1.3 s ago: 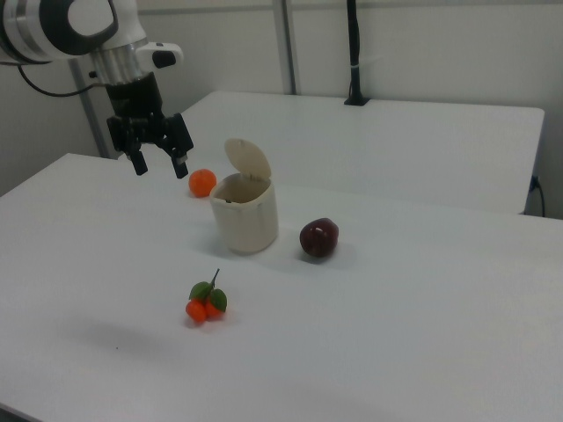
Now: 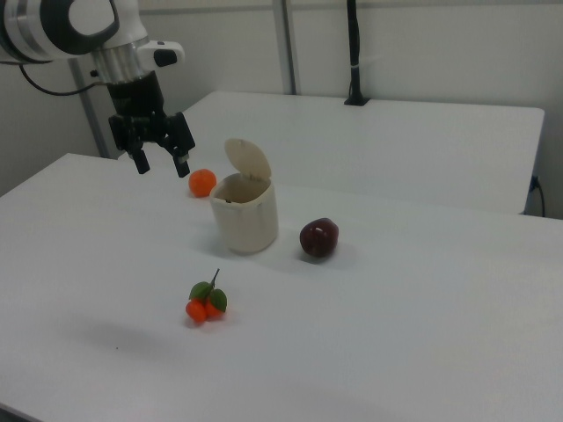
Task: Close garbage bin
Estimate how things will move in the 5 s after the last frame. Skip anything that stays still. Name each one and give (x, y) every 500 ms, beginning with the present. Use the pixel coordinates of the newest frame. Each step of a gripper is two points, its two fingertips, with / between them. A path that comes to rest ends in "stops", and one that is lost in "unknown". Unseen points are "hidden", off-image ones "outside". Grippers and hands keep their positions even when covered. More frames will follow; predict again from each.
cream garbage bin lid: (248, 159) (248, 159) (248, 159) (248, 159) (248, 159) (248, 159) (248, 159) (247, 160) (244, 169) (243, 179) (242, 187)
gripper: (186, 176)/(149, 173) (175, 182)/(164, 181) (170, 181)/(169, 181) (193, 153)/(192, 153) (226, 127)/(225, 127) (245, 122)/(244, 122) (249, 129)/(249, 129) (250, 138)/(249, 138) (245, 160)/(244, 160) (237, 184)/(236, 184) (236, 197)/(236, 197)

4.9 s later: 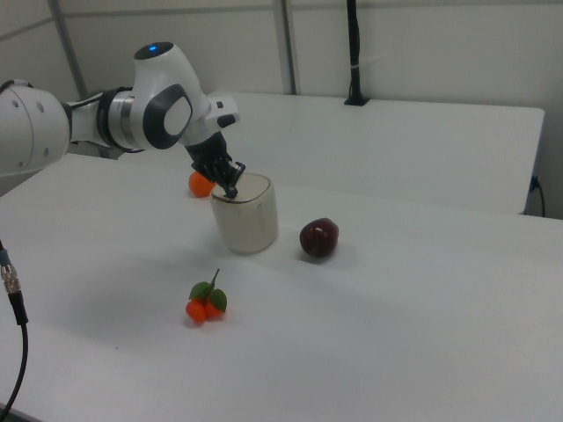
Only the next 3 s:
gripper: (236, 196)/(236, 195) (236, 200)/(236, 199) (237, 200)/(236, 200) (236, 198)/(236, 198) (219, 192)/(219, 192) (180, 193)/(179, 193) (158, 194)/(155, 194)

